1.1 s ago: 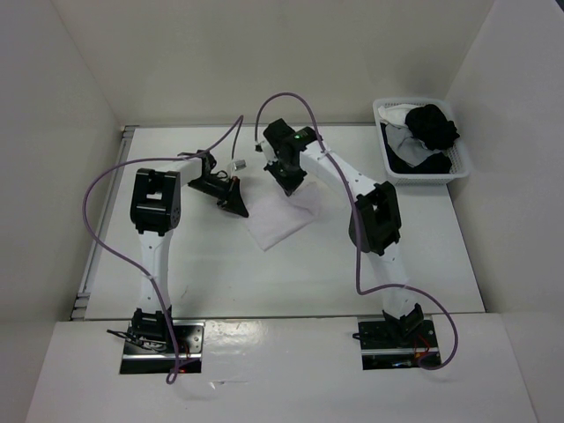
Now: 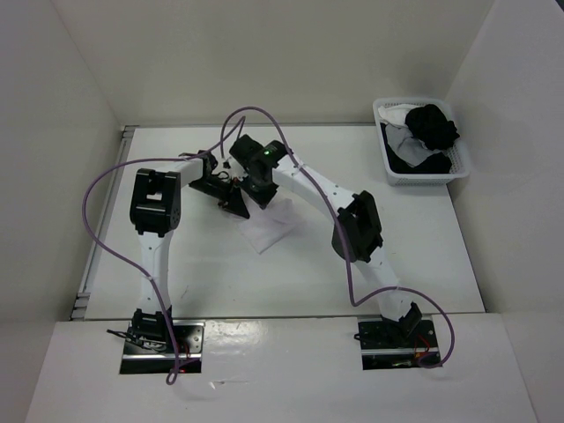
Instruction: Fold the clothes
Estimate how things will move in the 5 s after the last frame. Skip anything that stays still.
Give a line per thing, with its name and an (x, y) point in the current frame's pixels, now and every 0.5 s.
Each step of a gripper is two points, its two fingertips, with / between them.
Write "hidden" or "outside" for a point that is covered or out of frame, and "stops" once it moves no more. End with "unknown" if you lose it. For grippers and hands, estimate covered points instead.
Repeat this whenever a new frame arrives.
white cloth: (267, 222) (262, 224) (259, 224) stops
robot's left gripper: (249, 216)/(249, 216) (247, 221)/(247, 221) (245, 222)/(245, 222) (245, 222)/(245, 222) (222, 205)/(222, 205) (245, 200)/(245, 200) (254, 226)/(254, 226) (251, 247)/(251, 247) (246, 241)/(246, 241) (238, 229)/(238, 229) (235, 236)/(235, 236)
robot's right gripper: (263, 207)/(263, 207) (259, 212)/(259, 212) (247, 216)/(248, 215) (244, 236)/(253, 223) (270, 235)/(280, 218) (342, 222)/(342, 222) (347, 219)/(347, 219) (348, 219)/(348, 219) (347, 217)/(347, 217) (330, 218)/(330, 218) (330, 218)/(330, 218)

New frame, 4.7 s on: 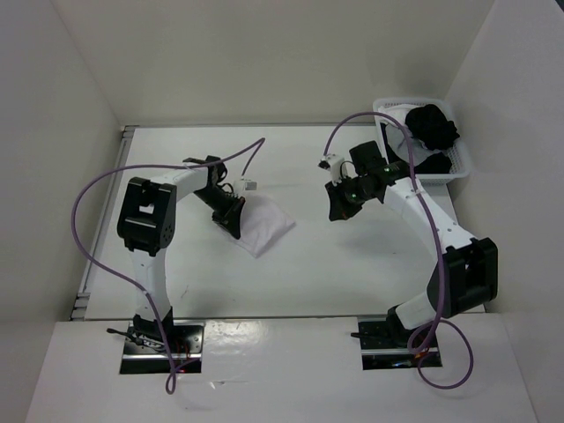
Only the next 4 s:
robot's left gripper: (240, 237)/(240, 237) (232, 235)/(232, 235) (197, 198)/(197, 198) (181, 207)/(182, 207) (170, 204)/(193, 209) (170, 205)/(193, 209) (165, 203)/(189, 208) (127, 200)/(158, 198) (125, 200)/(156, 197)
robot's right gripper: (330, 218)/(330, 218) (329, 218)/(329, 218) (296, 223)/(296, 223) (271, 223)/(271, 223) (261, 238)/(261, 238) (262, 245)/(262, 245) (291, 205)/(293, 201) (378, 204)/(408, 199) (398, 195)/(433, 193)

